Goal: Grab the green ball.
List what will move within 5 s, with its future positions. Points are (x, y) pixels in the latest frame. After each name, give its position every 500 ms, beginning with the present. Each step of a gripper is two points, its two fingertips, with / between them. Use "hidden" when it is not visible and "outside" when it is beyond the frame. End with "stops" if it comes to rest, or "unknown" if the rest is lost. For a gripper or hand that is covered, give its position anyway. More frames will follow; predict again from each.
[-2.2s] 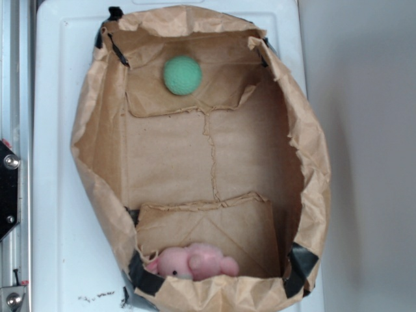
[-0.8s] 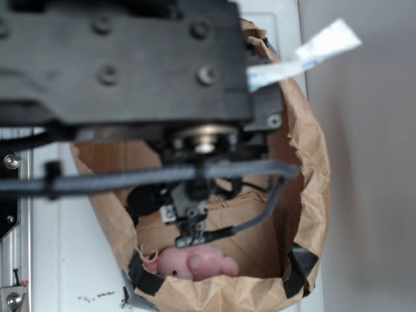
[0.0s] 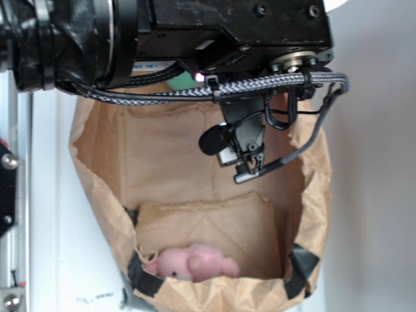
robot's right gripper: (225, 57)/(244, 126) (195, 71)/(246, 119) (192, 67)/(256, 96) (196, 63)/(259, 93) (197, 63)/(260, 94) (170, 80)/(232, 97) (171, 84)/(234, 95) (205, 74)/(265, 83) (206, 63)/(265, 70) (203, 57)/(261, 65) (198, 51)/(256, 61)

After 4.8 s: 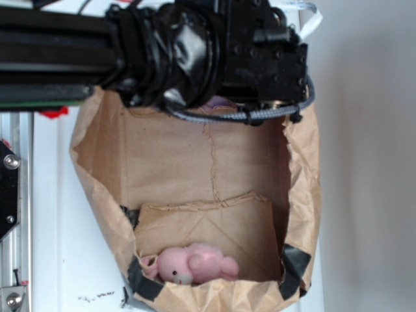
robot's right gripper: (198, 51)/(257, 61) (198, 51)/(256, 62) (195, 50)/(254, 62) (173, 58)/(233, 73) (164, 83)/(225, 93) (162, 79)/(222, 88) (176, 65)/(235, 72) (190, 56)/(247, 63) (186, 57)/(243, 65) (172, 62)/(229, 72) (165, 64)/(221, 76)

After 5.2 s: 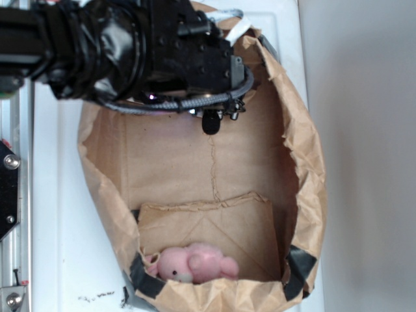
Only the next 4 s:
green ball: hidden hidden hidden hidden hidden (167, 93) (158, 109) (160, 123) (174, 139)
robot's right gripper: (166, 63)/(222, 74) (177, 49)/(233, 56) (185, 43)/(240, 49) (191, 43)/(232, 49) (187, 45)/(222, 55) (180, 60)/(207, 86) (178, 82)/(194, 118) (184, 113)/(186, 155) (194, 124)/(192, 169)

